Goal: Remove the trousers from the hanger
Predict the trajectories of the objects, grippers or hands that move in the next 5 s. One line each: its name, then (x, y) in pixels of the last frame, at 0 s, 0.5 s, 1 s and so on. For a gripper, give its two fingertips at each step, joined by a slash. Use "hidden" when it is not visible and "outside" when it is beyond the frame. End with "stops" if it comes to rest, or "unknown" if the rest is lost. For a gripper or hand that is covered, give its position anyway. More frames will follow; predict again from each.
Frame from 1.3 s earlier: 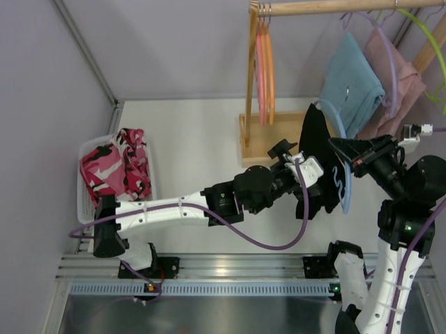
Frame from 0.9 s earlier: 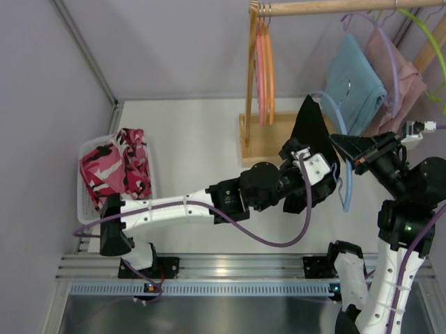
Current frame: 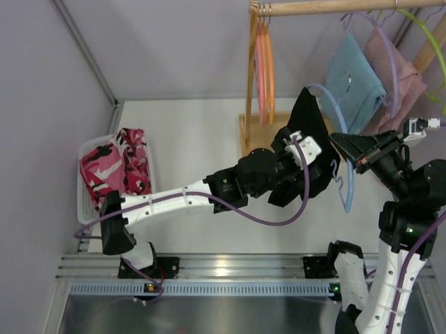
black trousers: (305, 152) (312, 148) (311, 150) (309, 152) (311, 143) (309, 133) (296, 139) (279, 150) (237, 124) (168, 116) (98, 134)
light blue hanger: (339, 144) (339, 142) (337, 145) (335, 147) (332, 156) (332, 166) (333, 172) (334, 177) (336, 176) stops
robot's left gripper: (298, 137)/(317, 162) (296, 149)/(312, 175) (300, 157)/(301, 159) (303, 142)/(304, 142) (315, 102)/(316, 102) (314, 86)/(314, 86) (309, 66)/(309, 66) (290, 94)/(290, 94) (229, 69)/(230, 69) (131, 45)/(132, 45) (41, 73)/(41, 73)
robot's right gripper: (332, 133)/(332, 133) (333, 131)/(332, 132) (333, 131)/(332, 132) (330, 136)/(330, 136) (325, 147)/(325, 147) (324, 156)/(324, 156) (323, 167)/(324, 168) (324, 167)/(325, 167) (326, 164)/(327, 165) stops

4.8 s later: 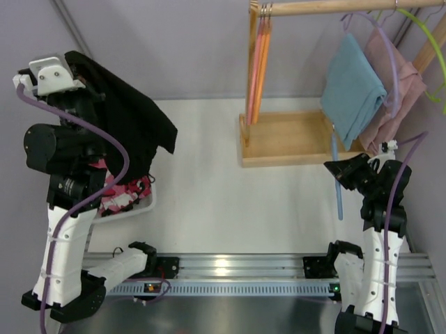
black trousers: (120, 120) (74, 149) (96, 169) (119, 169) (122, 173) stops
light blue hanger: (337, 173) (337, 173) (338, 170) (344, 160) (342, 143) (336, 119) (330, 86) (314, 69) (296, 68) (280, 68) (268, 68)
pink hanger: (255, 70) (269, 64) (267, 67) (262, 71) (253, 69) (251, 68) (253, 69) (258, 71) (262, 71) (256, 71) (254, 70)
orange hanger: (259, 70) (272, 63) (270, 67) (266, 71) (258, 69) (256, 68) (258, 69) (262, 71) (266, 71) (260, 71) (258, 70)
light orange hanger: (263, 70) (277, 63) (275, 65) (273, 69) (264, 69) (261, 68) (263, 69) (268, 70) (273, 70) (266, 70) (262, 70)
robot's left gripper: (69, 56)/(70, 56) (25, 96)/(26, 96) (60, 132)/(61, 132) (91, 135)/(92, 135) (93, 161)/(97, 160) (87, 150)/(115, 144) (84, 137)/(114, 129) (82, 131)/(113, 124) (83, 130)/(115, 123) (86, 127)/(118, 122) (109, 115)/(137, 114)
robot's right gripper: (327, 163)/(327, 163) (327, 161)/(327, 162) (328, 159)/(328, 160) (331, 150)/(331, 151) (331, 138)/(332, 138) (327, 116)/(328, 116) (318, 78)/(318, 78) (301, 58)/(301, 59) (280, 60)/(281, 61) (270, 59)/(276, 64) (289, 63)/(306, 68)

